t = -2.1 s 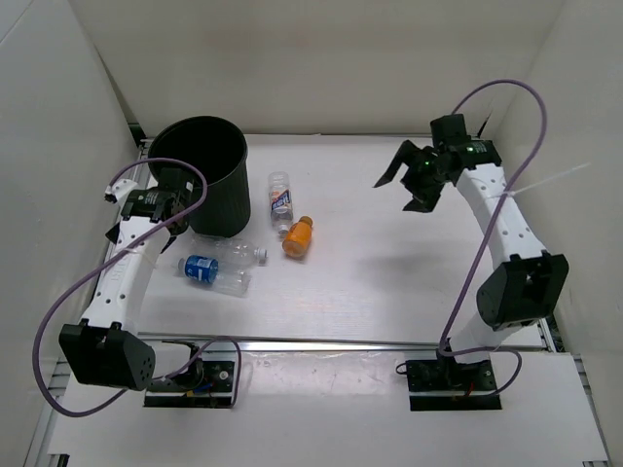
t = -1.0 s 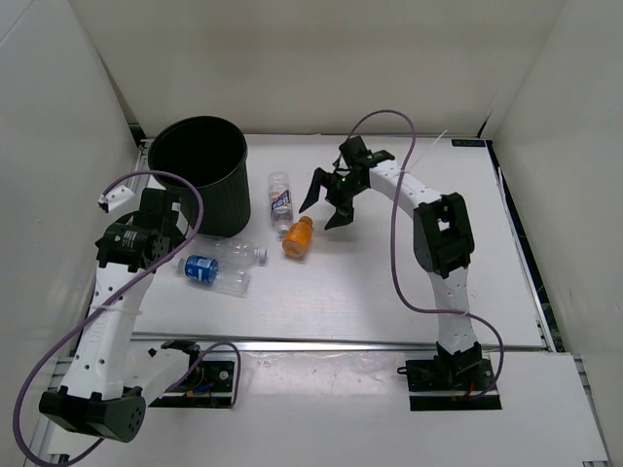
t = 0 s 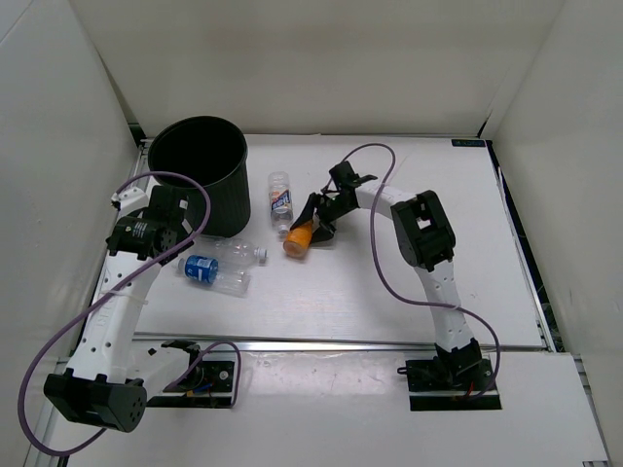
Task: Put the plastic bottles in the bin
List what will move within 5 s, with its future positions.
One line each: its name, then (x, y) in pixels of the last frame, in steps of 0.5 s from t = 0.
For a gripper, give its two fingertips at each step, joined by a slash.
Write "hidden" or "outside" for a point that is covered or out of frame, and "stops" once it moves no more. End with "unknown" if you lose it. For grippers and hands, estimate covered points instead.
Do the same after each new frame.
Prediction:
orange bottle: (299, 236) (312, 236) (276, 156) (244, 122) (216, 121) (201, 133) hidden hidden hidden hidden hidden
clear bottle with white, blue and orange label: (280, 203) (280, 203) (280, 203) (280, 203) (280, 203) (280, 203) (280, 203) (280, 203) (282, 203) (284, 202) (294, 196)
robot's left gripper: (138, 269)/(172, 247) (137, 270)/(170, 247) (138, 274)/(170, 250) (150, 270)/(184, 248) (159, 270)/(194, 250) (166, 268)/(203, 251) (159, 262)/(194, 243) (150, 275)/(182, 250) (152, 273)/(183, 247) (155, 275)/(188, 250) (157, 275)/(191, 252)
robot's right gripper: (292, 230)/(304, 243) (304, 229)/(318, 242) (271, 108)/(275, 118) (250, 110)/(256, 117) (206, 125)/(218, 120) (197, 136)/(215, 124) (251, 90)/(279, 88) (306, 139)/(329, 151) (273, 192)/(300, 196) (273, 204)/(299, 207) (275, 198)/(290, 201)

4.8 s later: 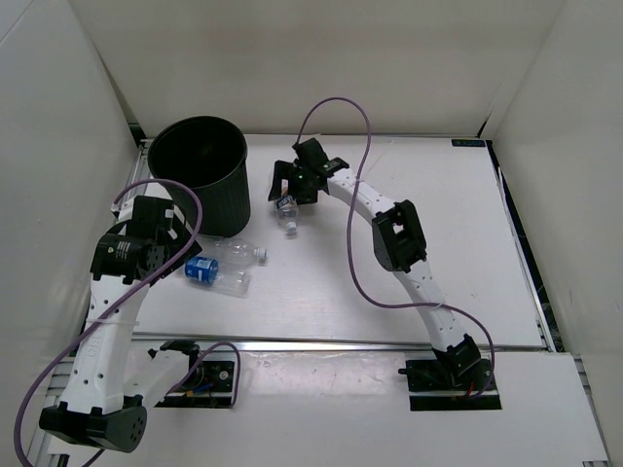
clear bottle with white, blue and orange label: (285, 201) (309, 186) (272, 131) (234, 116) (225, 104) (217, 129) (218, 163) (218, 176) stops
clear bottle with blue label: (214, 274) (214, 274) (214, 274) (214, 274) (214, 274) (214, 274) (214, 274) (214, 274) (214, 276) (209, 277) (197, 269)
robot's left gripper: (157, 275)/(191, 251) (154, 271)/(188, 248) (144, 264)/(178, 240) (149, 265)/(186, 245) (148, 266)/(188, 250) (148, 266)/(188, 251) (148, 258)/(180, 231) (194, 293)/(200, 259) (206, 292)/(209, 259) (208, 289)/(211, 258) (206, 277)/(207, 259)
robot's right gripper: (270, 199)/(294, 203) (296, 196)/(312, 200) (275, 109)/(289, 112) (215, 121)/(229, 119) (215, 98)/(229, 96) (204, 125)/(225, 120) (235, 84)/(265, 81) (307, 105)/(340, 104) (347, 125)/(380, 124) (350, 140)/(383, 138) (352, 144)/(384, 143)

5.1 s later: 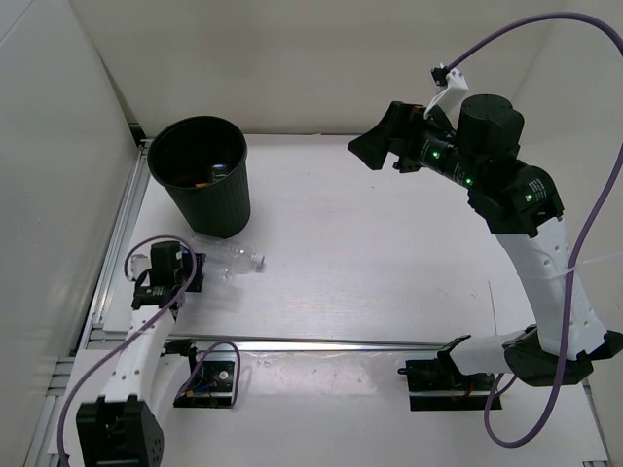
clear bottle with blue label: (195, 267) (156, 191) (183, 154) (212, 164) stops
clear unlabelled bottle: (227, 254) (227, 252) (227, 252) (227, 252) (227, 252) (227, 252) (228, 247) (230, 255) (231, 266) (206, 230) (174, 149)
robot's left gripper: (201, 272)/(202, 254) (148, 201)/(151, 179) (154, 144)/(170, 109) (164, 229)/(169, 194) (205, 273)/(215, 242) (205, 281)/(214, 251) (206, 260)/(214, 231) (210, 260)/(218, 231) (215, 261)/(220, 244) (189, 235)/(199, 218) (133, 128)/(149, 110)
robot's right gripper: (351, 144)/(384, 143) (346, 147)/(378, 145) (348, 144)/(380, 142) (367, 142)/(401, 141) (351, 146)/(383, 147) (358, 145)/(390, 145) (357, 138)/(387, 138) (356, 134)/(386, 134) (358, 133)/(389, 134) (358, 155)/(388, 157) (358, 150)/(387, 152)

